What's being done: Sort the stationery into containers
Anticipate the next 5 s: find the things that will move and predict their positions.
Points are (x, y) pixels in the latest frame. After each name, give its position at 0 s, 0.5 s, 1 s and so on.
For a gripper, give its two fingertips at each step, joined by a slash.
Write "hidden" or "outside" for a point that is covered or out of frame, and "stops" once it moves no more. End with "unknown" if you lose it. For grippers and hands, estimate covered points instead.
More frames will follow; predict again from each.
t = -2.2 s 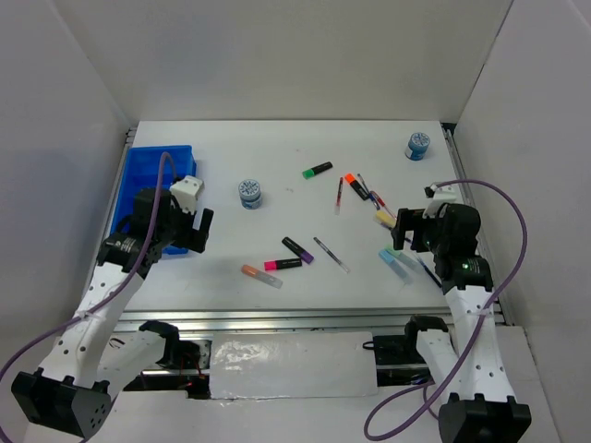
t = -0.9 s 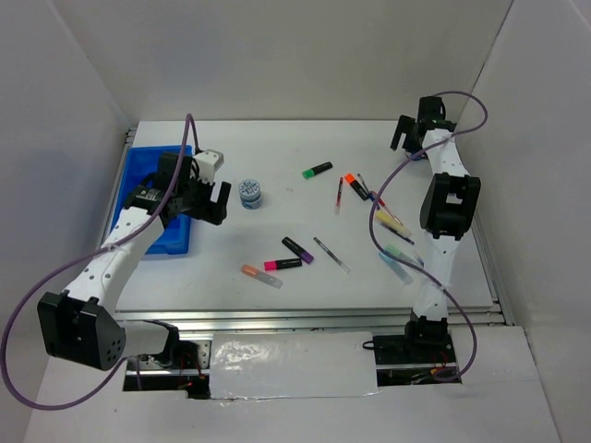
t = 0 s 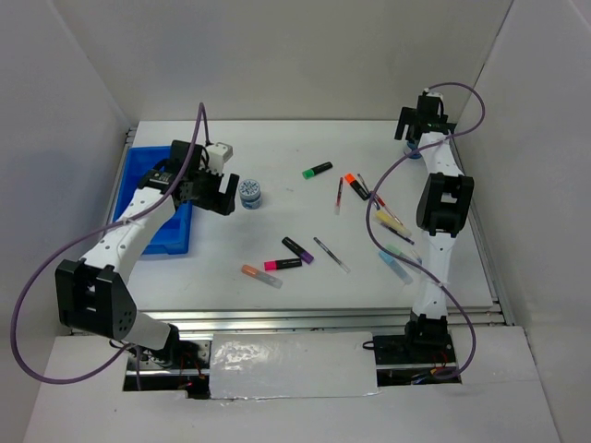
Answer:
blue jar with patterned lid: (415, 146) (415, 146) (413, 149) (402, 157) (376, 165) (338, 184) (296, 208) (295, 212) stops
robot's left gripper: (207, 198)/(234, 208) (206, 200)/(233, 209) (206, 196)/(233, 206) (203, 198)/(231, 208) (200, 201)/(228, 211) (201, 204)/(229, 214) (202, 206)/(228, 213) (220, 188)/(244, 198) (272, 191)/(292, 205) (286, 199)/(304, 215) (288, 202)/(305, 217)
robot's right gripper: (403, 136)/(429, 141) (408, 139)/(428, 142) (408, 140)/(426, 143) (392, 155)/(411, 155) (384, 152)/(404, 149) (316, 177)/(333, 169) (291, 207)/(306, 197) (294, 205)/(317, 192) (352, 201)/(378, 195) (363, 207)/(388, 204) (361, 207)/(386, 205)

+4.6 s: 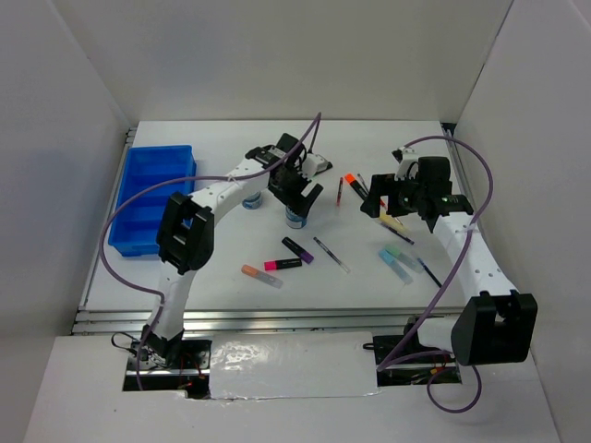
blue jar with patterned lid: (296, 213) (296, 213) (296, 215) (276, 189) (180, 143) (138, 149) (141, 152) (145, 154) (144, 159) stops
robot's left gripper: (287, 201)/(305, 216) (288, 202)/(305, 217) (289, 203)/(305, 219) (288, 205)/(303, 218) (163, 133)/(186, 138) (117, 144)/(140, 146) (126, 148)/(147, 150) (131, 149)/(152, 152) (133, 158)/(154, 160) (129, 160)/(150, 163) (128, 159)/(155, 163)
robot's right gripper: (362, 207)/(387, 204) (361, 207)/(386, 205) (361, 207)/(385, 206) (361, 208)/(384, 206) (359, 209)/(382, 207) (356, 212)/(379, 210) (355, 213)/(378, 212) stops

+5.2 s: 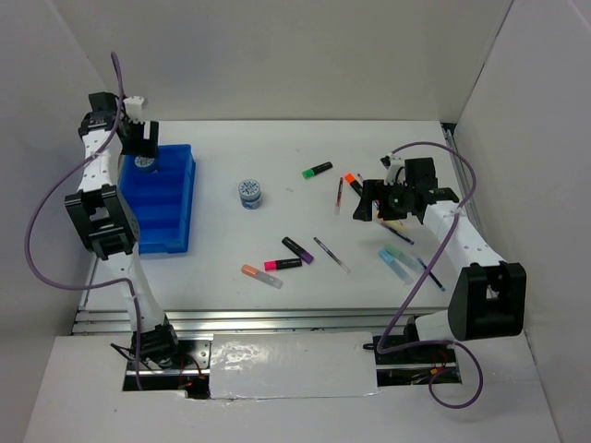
blue jar with patterned lid: (250, 194) (250, 194) (250, 194) (250, 194) (235, 172) (167, 138) (162, 141) (169, 151) (175, 161) stops
robot's left gripper: (132, 150)/(158, 154) (239, 152)/(258, 167) (245, 178)/(265, 192) (241, 186)/(261, 198) (231, 174)/(247, 183) (142, 122)/(165, 126) (150, 142)/(171, 145) (158, 150)/(178, 153) (165, 153)/(188, 158) (179, 142)/(199, 151) (276, 223)/(276, 233)

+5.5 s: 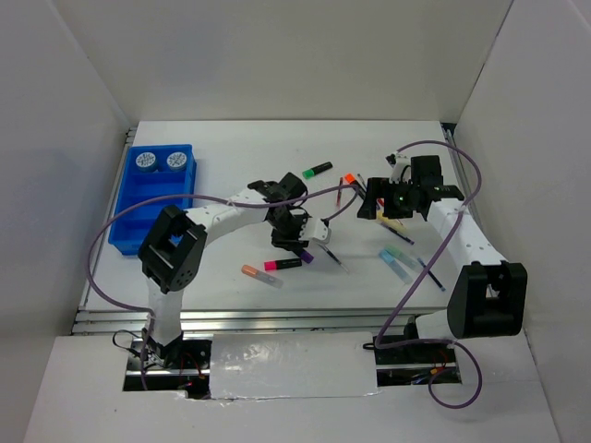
black highlighter with purple cap: (297, 250) (299, 249) (270, 213) (179, 185) (152, 181) (153, 188) (155, 191) (155, 191) hidden hidden hidden
black highlighter with pink cap: (283, 264) (283, 264) (283, 264) (283, 264) (283, 264) (283, 264) (283, 264) (283, 264) (282, 264) (281, 240) (280, 216)
robot's left gripper: (293, 240)/(291, 251) (300, 244)/(296, 253) (268, 209)/(267, 217) (160, 168)/(162, 177) (148, 180)/(150, 189) (149, 172)/(151, 187) (143, 152)/(156, 171) (154, 177)/(173, 193) (165, 181)/(182, 192) (221, 183)/(237, 189) (266, 180)/(281, 180)
robot's right gripper: (359, 214)/(383, 214) (359, 214)/(383, 214) (359, 214)/(383, 214) (352, 218)/(376, 216) (350, 219)/(374, 217) (340, 230)/(362, 223) (297, 266)/(306, 247) (294, 272)/(299, 255) (291, 269)/(292, 261) (298, 200)/(304, 197) (276, 204)/(282, 202)

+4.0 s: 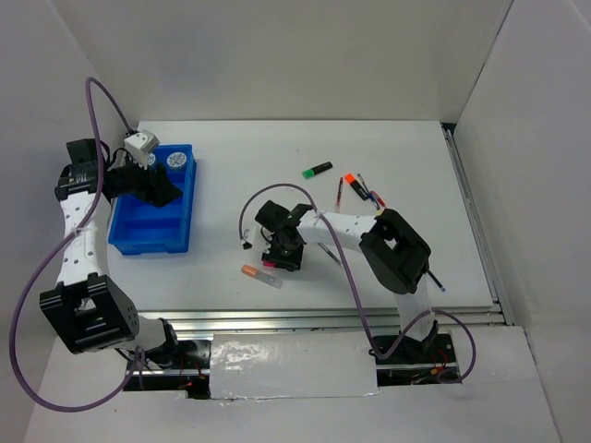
black highlighter with pink cap: (282, 264) (281, 240) (280, 215) (265, 188) (185, 164) (148, 186) (153, 187) stops
robot's left gripper: (165, 181)/(182, 192) (221, 183)/(237, 189) (266, 180)/(281, 180) (274, 182)/(278, 182) (174, 160)/(177, 164) (157, 178)/(157, 183) (161, 176)/(162, 186) (158, 128)/(168, 143) (275, 148)/(290, 160) (293, 168)/(308, 177) (301, 166)/(317, 177)
robot's right gripper: (291, 269)/(292, 261) (298, 200)/(303, 197) (276, 204)/(282, 202) (274, 207)/(282, 204) (293, 200)/(309, 195) (296, 205)/(311, 200) (297, 207)/(313, 201) (304, 203)/(320, 198) (342, 199)/(359, 200) (355, 199)/(372, 200) (362, 196)/(378, 199)

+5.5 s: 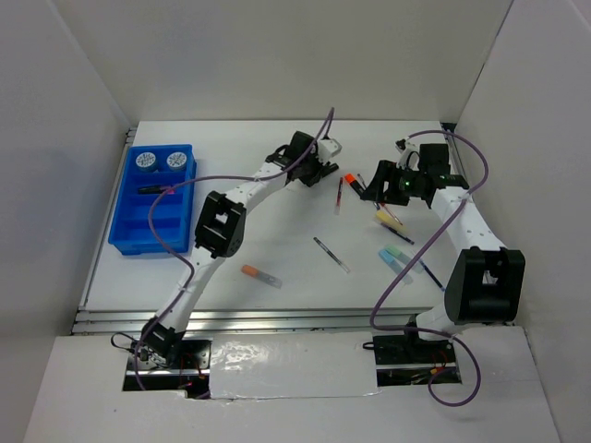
black highlighter with green cap: (324, 173) (298, 178) (290, 190) (293, 214) (296, 227) (296, 218) (290, 207) (279, 195) (269, 182) (254, 172) (245, 167)
robot's left gripper: (313, 177)/(317, 182) (287, 200)/(292, 205) (276, 207)/(279, 211) (277, 229)/(279, 230) (279, 231)/(281, 232) (262, 225)/(265, 230) (236, 193)/(242, 210) (262, 179)/(266, 189) (262, 169)/(265, 173) (261, 169)/(262, 170) (220, 144)/(223, 148)
robot's right gripper: (362, 196)/(378, 199) (357, 200)/(372, 200) (323, 209)/(334, 188) (315, 228)/(317, 206) (307, 234)/(307, 225) (303, 232)/(303, 227) (300, 200)/(301, 197) (284, 189)/(284, 188) (274, 195)/(274, 193) (271, 195)/(271, 193) (315, 164)/(324, 158)

